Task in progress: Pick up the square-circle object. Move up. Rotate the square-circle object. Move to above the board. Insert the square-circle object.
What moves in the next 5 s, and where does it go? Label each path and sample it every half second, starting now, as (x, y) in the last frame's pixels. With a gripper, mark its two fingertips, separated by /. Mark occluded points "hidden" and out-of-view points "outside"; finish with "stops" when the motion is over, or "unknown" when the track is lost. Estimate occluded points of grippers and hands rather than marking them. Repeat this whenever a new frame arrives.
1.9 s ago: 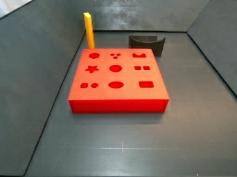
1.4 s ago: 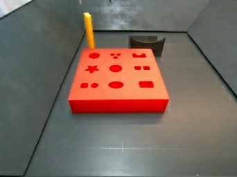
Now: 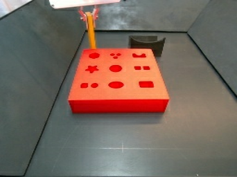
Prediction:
yellow two-pronged square-circle peg: (91, 34) (92, 32) (92, 27) (100, 7) (102, 1) (102, 0) (101, 3) (102, 18) (103, 29) (103, 32) (103, 32)
gripper: (97, 27)/(86, 29) (97, 27)/(87, 28) (98, 19)/(86, 21) outside outside outside outside (109, 10)/(97, 10) (109, 24)/(98, 24) (109, 25)/(99, 25) (116, 25)/(93, 25)

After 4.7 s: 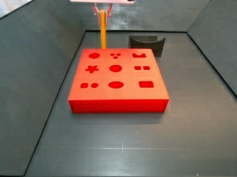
yellow two-pronged square-circle peg: (103, 32) (102, 32) (102, 32) (102, 32) (102, 32) (102, 32) (102, 32) (102, 32) (102, 32) (102, 20) (101, 11)
gripper: (109, 25)/(99, 25) (117, 20)/(93, 20) (116, 1)/(90, 2) (115, 3)/(91, 1) (112, 4)/(93, 0) (109, 5)/outside (104, 6)/outside (101, 8)/(103, 2) (102, 25)/(104, 17) (103, 20)/(104, 16) outside

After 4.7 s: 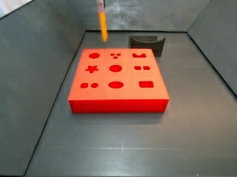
yellow two-pronged square-circle peg: (102, 16) (101, 8) (99, 0) (102, 0) (105, 0) (114, 0) (117, 1) (111, 4) (105, 7) (98, 16) (89, 36)
gripper: (102, 11)/(103, 8) outside outside outside outside outside outside outside outside (107, 9)/(85, 9) (96, 36)/(76, 37)

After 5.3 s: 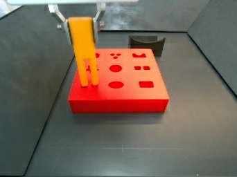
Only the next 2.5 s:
yellow two-pronged square-circle peg: (84, 47) (83, 49) (83, 50) (85, 56) (89, 67) (90, 72)
gripper: (95, 42)/(76, 43) (94, 46)/(75, 47) (94, 46)/(75, 47) (96, 49)/(77, 50) (99, 63)/(82, 64) (99, 67)/(82, 68)

